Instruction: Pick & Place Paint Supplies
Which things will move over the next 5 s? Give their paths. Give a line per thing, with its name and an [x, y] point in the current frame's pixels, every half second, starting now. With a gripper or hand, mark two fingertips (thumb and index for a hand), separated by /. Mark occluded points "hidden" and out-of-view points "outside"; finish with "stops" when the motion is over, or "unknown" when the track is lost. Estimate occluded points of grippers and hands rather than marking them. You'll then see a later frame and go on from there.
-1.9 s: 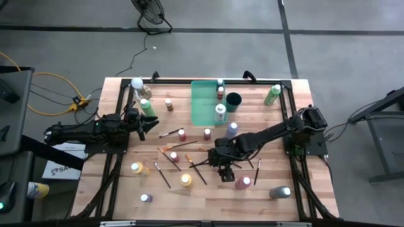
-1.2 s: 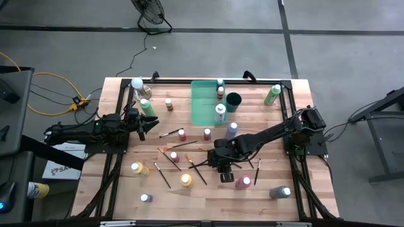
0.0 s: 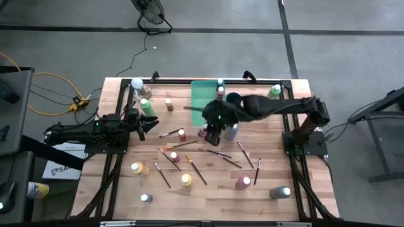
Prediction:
small purple paint bottle: [203, 131] [210, 99] hidden hidden hidden hidden [213, 86] stops
hand on the left: outside outside [216, 226]/[227, 218] [217, 220]/[224, 211] [218, 213]/[220, 204] [217, 210]/[221, 202] [220, 211]/[223, 203] [225, 221]/[231, 213] outside outside [191, 226]/[191, 219]
robot's right gripper: [204, 128]/[206, 124] [209, 96]/[211, 92] [212, 80]/[215, 77] [210, 81]/[214, 79] [210, 82]/[214, 81] [210, 84]/[215, 83] [210, 84]/[217, 82] [209, 77]/[217, 75] [216, 87]/[224, 82] [230, 101]/[236, 94] [243, 110]/[248, 102]

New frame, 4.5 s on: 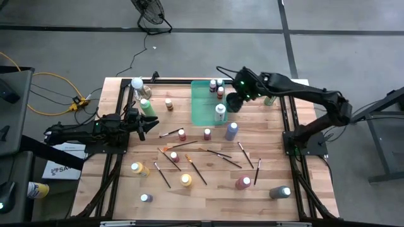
robot's right gripper: [230, 101]/[236, 94] [243, 110]/[248, 102] [244, 117]/[248, 108] [237, 117]/[242, 110] [214, 128]/[221, 121] [206, 139]/[215, 136] [206, 136]/[214, 135] [204, 140]/[213, 137] [203, 143]/[211, 138] [204, 134]/[213, 130] [203, 131]/[212, 127]

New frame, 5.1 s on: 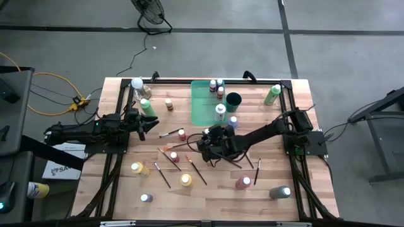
small maroon paint bottle: [207, 134] hidden hidden hidden hidden [210, 83] hidden hidden hidden hidden hidden
robot's right gripper: [203, 131]/[211, 127] [203, 130]/[208, 128] [199, 133]/[202, 131] [189, 125]/[192, 123] [194, 103]/[197, 99] [207, 79]/[210, 75] [209, 81]/[213, 79] [208, 84]/[211, 82] [208, 88]/[212, 87] stops

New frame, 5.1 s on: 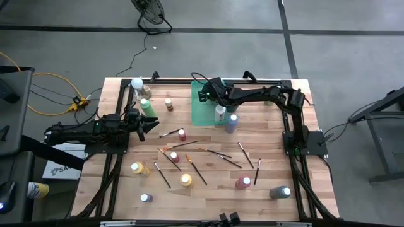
robot's right gripper: [209, 88]/[214, 87] [208, 88]/[214, 86] [205, 91]/[212, 87] [205, 103]/[209, 96] [211, 121]/[214, 113] [229, 132]/[229, 125] [247, 135]/[246, 128] [254, 136]/[252, 129] [255, 136]/[253, 128] [253, 126]/[253, 119] [253, 126]/[253, 119]

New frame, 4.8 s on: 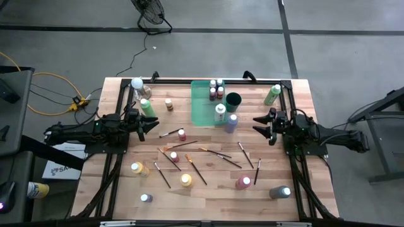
small tan paint bottle: [169, 105] [169, 105] [169, 105] [169, 105] [169, 105] [169, 105] [169, 105] [169, 105] [169, 105] hidden [183, 88]
robot's left gripper: [157, 119]/[159, 122] [157, 119]/[159, 122] [157, 118]/[158, 121] [164, 111]/[166, 117] [164, 94]/[169, 103] [167, 94]/[174, 102] [164, 95]/[171, 102] [165, 98]/[171, 105] [165, 100]/[168, 104] [166, 99]/[169, 102] [172, 89]/[174, 92]

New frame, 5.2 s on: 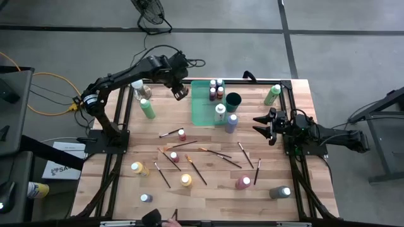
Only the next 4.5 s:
small tan paint bottle: [183, 88] [197, 85] hidden hidden hidden [207, 86] stops
hand on the left: outside [173, 226]/[172, 218] [176, 225]/[175, 214] [182, 223]/[181, 209] [183, 222]/[183, 208] [185, 221]/[185, 207] [185, 220]/[185, 206] [183, 223]/[182, 209] [180, 226]/[178, 214] outside
hand on the right: [169, 226]/[162, 224] [190, 226]/[183, 219] [205, 225]/[199, 211] [212, 224]/[208, 206] [214, 223]/[210, 206] [215, 223]/[211, 206] [215, 224]/[211, 208] [215, 225]/[210, 212] [214, 226]/[207, 218] outside
robot's left gripper: [177, 84]/[180, 87] [191, 80]/[193, 84] [197, 83]/[199, 87] [199, 82]/[200, 86] [201, 84]/[202, 89] [201, 85]/[202, 89] [202, 84]/[204, 91] [202, 82]/[204, 91] [193, 84]/[196, 93] [178, 103]/[183, 112]

